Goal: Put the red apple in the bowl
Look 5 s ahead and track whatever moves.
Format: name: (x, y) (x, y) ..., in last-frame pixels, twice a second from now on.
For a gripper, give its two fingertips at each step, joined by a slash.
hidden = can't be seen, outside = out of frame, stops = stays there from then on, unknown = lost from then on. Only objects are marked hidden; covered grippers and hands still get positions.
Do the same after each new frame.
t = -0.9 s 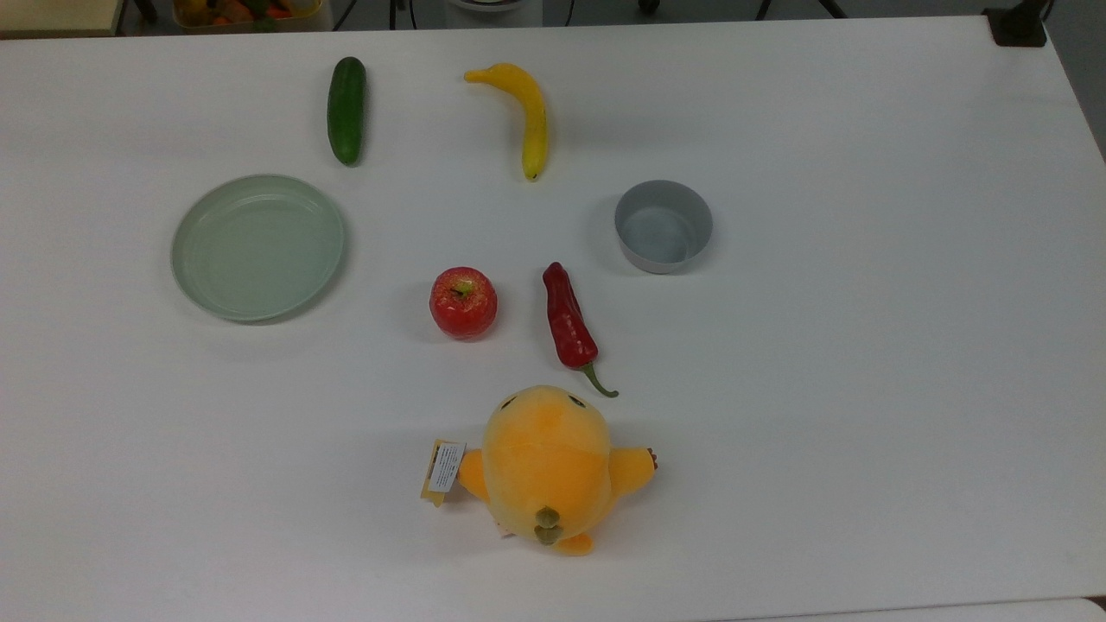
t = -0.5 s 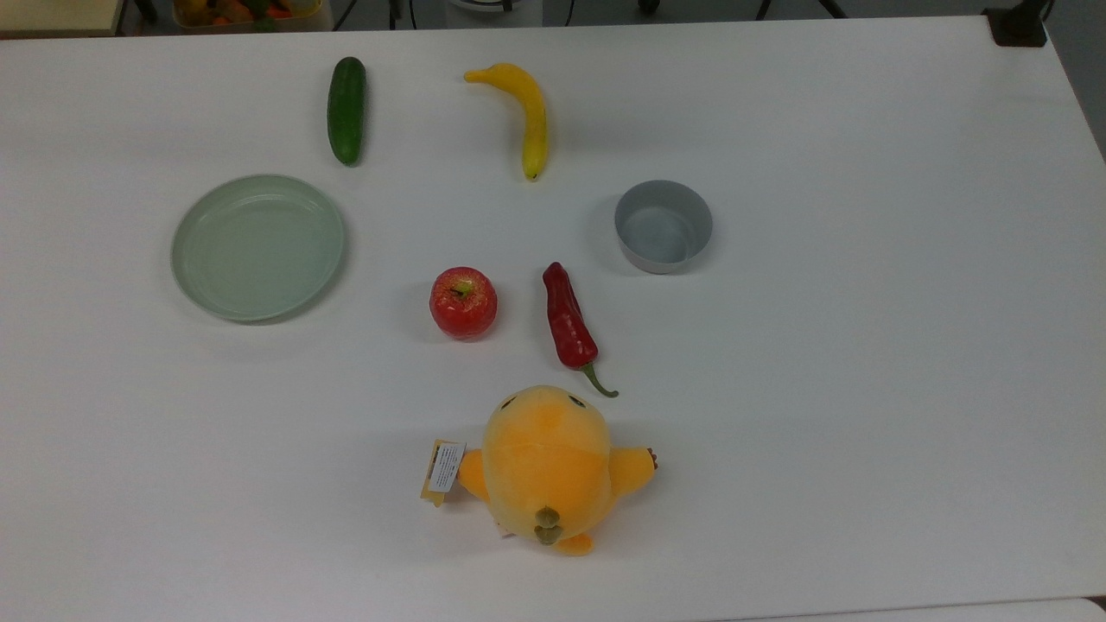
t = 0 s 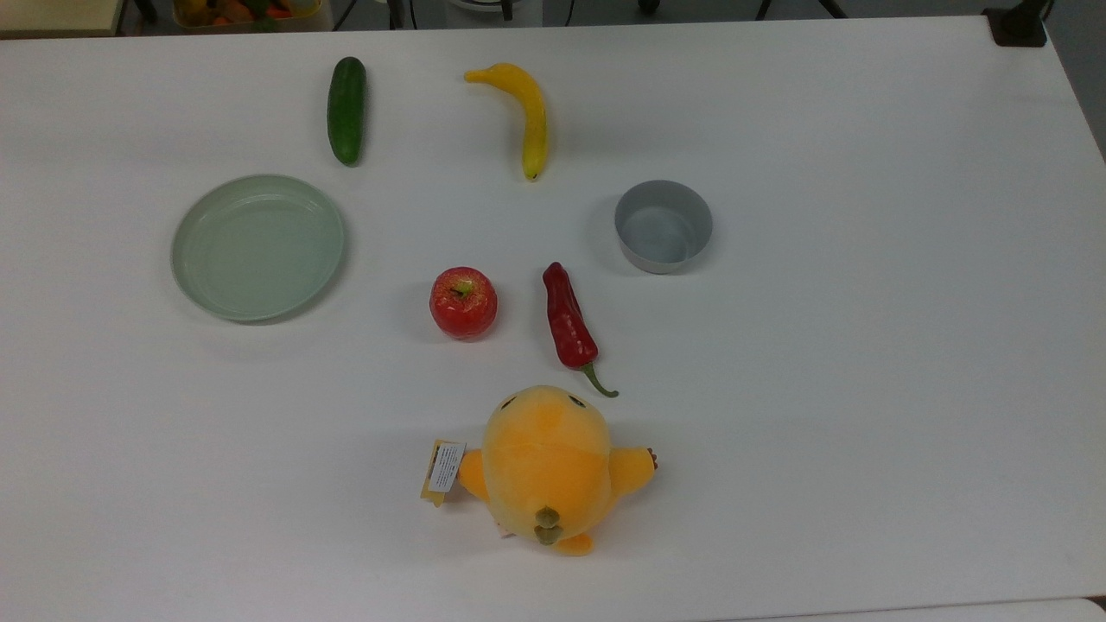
black two-finger gripper: (399, 26)/(508, 17) (405, 28)/(514, 21) (407, 57)/(514, 50) (405, 151)/(509, 145) (410, 240)/(507, 235) (418, 277)/(509, 271) (418, 291)/(504, 286) (417, 297)/(500, 291) (428, 303)/(503, 295) stops

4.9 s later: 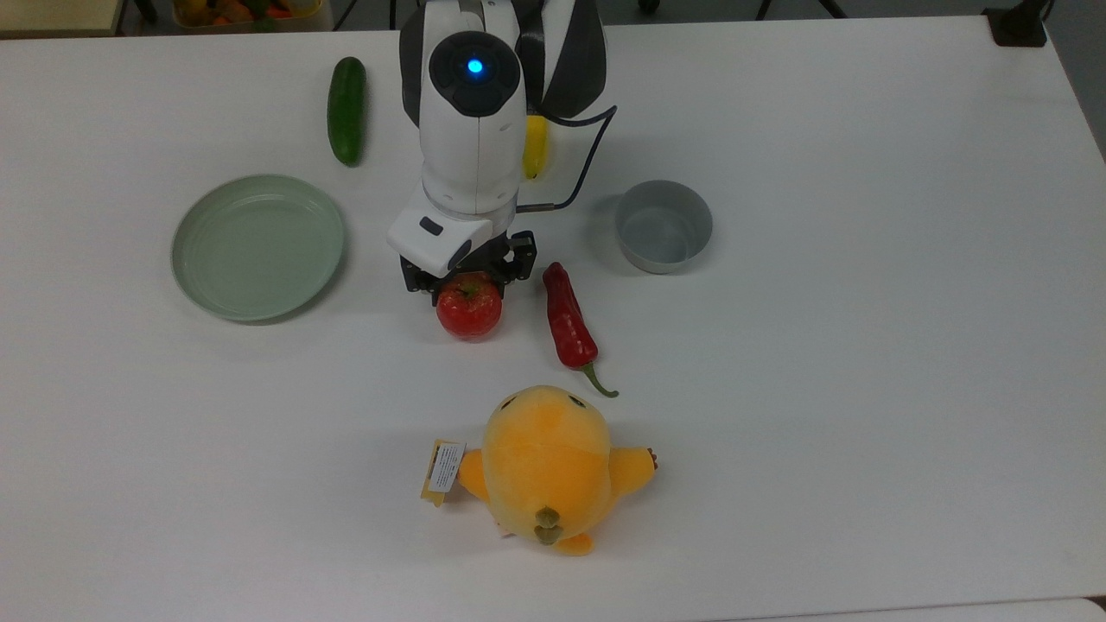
red apple: (468, 304) (463, 277) (473, 212) (530, 139) (592, 103) (648, 147) (669, 198) (672, 216) (667, 219) stops
black two-finger gripper: (435, 304)/(501, 295) (427, 278)/(500, 271) (435, 214)/(511, 207) (491, 144)/(568, 134) (553, 111)/(628, 95) (612, 156)/(680, 135) (635, 206)/(698, 183) (641, 223)/(700, 200) (631, 220)/(702, 195) (601, 178)/(684, 156) (509, 76)/(608, 67)

